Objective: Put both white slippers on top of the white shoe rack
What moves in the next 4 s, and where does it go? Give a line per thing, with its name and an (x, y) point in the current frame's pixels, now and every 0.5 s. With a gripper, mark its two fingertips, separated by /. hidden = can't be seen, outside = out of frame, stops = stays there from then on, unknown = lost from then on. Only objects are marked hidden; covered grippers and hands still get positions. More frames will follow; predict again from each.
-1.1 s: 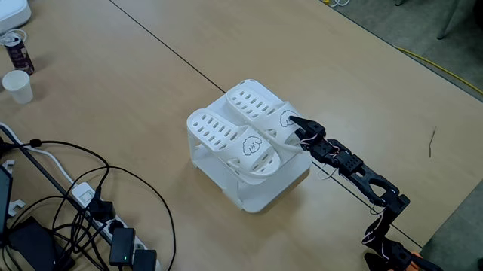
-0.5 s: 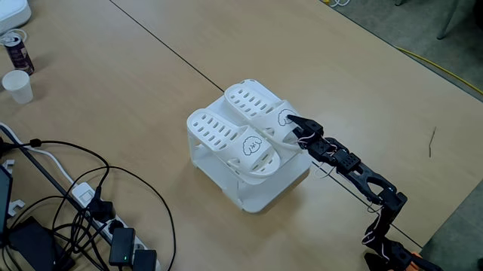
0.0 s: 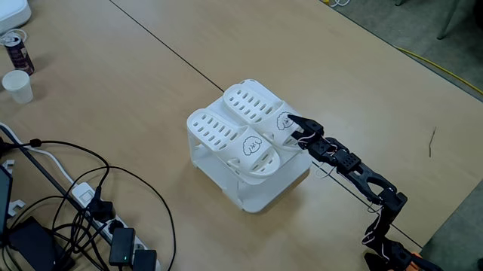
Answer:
gripper: (287, 117)/(286, 124) (296, 122)/(294, 129) (314, 135)/(313, 137) (333, 143)/(333, 144) (353, 151)/(352, 151) (400, 180)/(399, 180) (430, 208)/(429, 207) stops

